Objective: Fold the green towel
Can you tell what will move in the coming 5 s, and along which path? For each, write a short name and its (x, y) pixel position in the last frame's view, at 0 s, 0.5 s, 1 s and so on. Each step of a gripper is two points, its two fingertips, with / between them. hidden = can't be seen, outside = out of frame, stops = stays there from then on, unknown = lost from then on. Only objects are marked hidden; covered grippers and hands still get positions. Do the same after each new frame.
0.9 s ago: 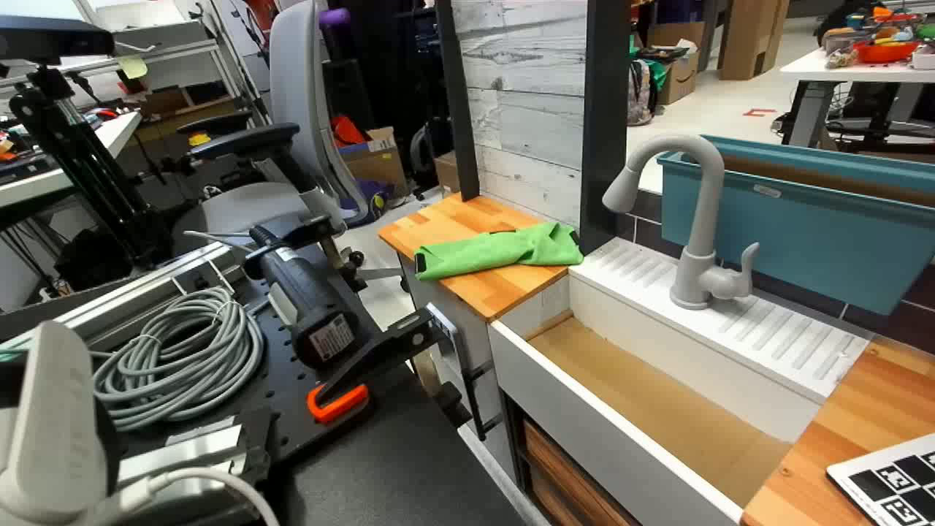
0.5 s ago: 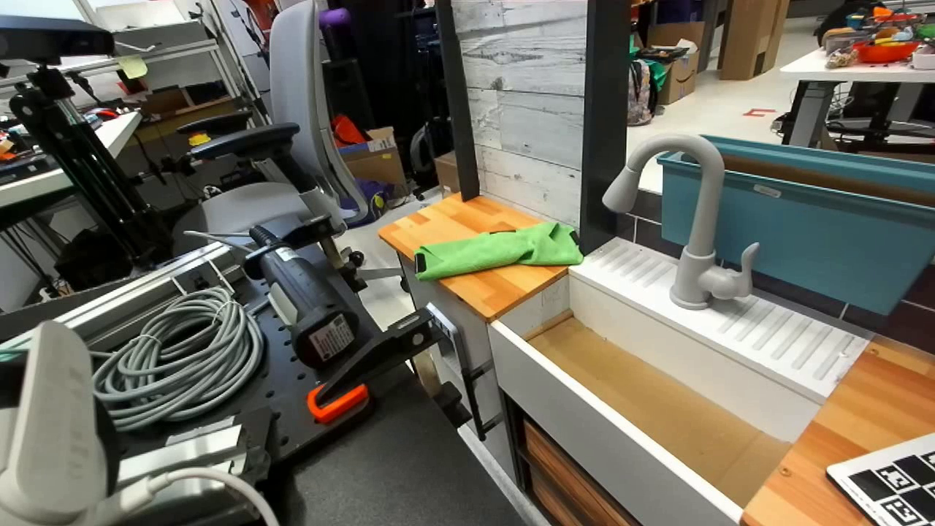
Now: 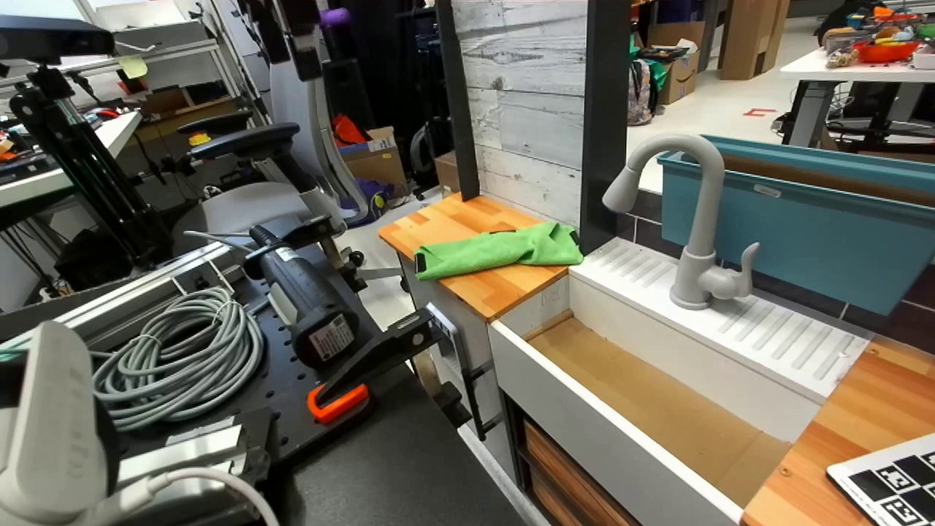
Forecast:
green towel: (498, 250) (498, 250) (498, 250) (498, 250) (498, 250) (498, 250) (498, 250) (490, 250) (481, 250) (477, 242) (475, 236)
gripper: (312, 76)/(283, 62) (391, 167)/(358, 150) (419, 213)/(388, 194) (421, 217)/(389, 199) (418, 233)/(383, 221) (426, 256)/(389, 249) (432, 264)/(397, 262) (422, 266)/(408, 265) (409, 267)/(409, 267) (409, 240)/(409, 240) (424, 188)/(424, 188)

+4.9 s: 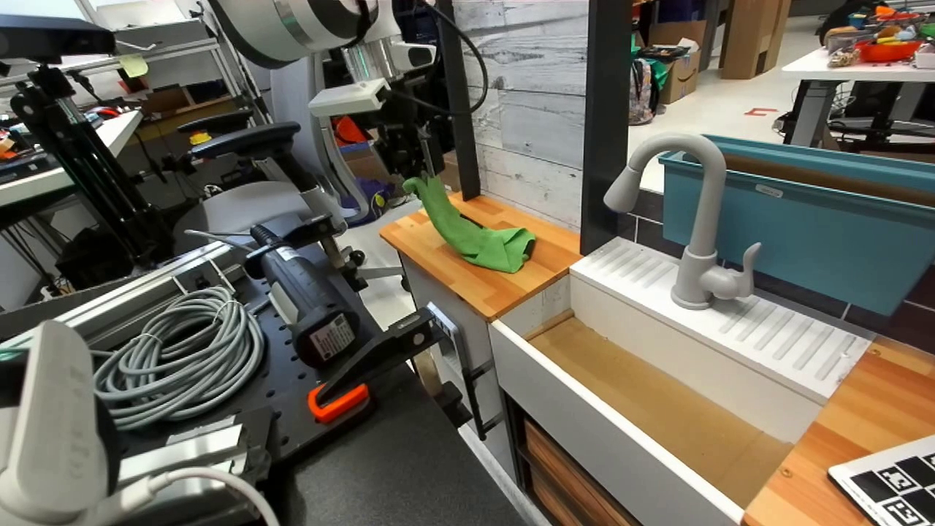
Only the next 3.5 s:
green towel: (473, 235) (484, 240) stops
gripper: (419, 192)/(419, 192) (458, 200)/(458, 200) (484, 231)/(484, 231) (500, 239)/(500, 239) (512, 251)/(506, 249) (527, 251)/(499, 240) (516, 221)/(480, 208) (479, 205)/(443, 193)

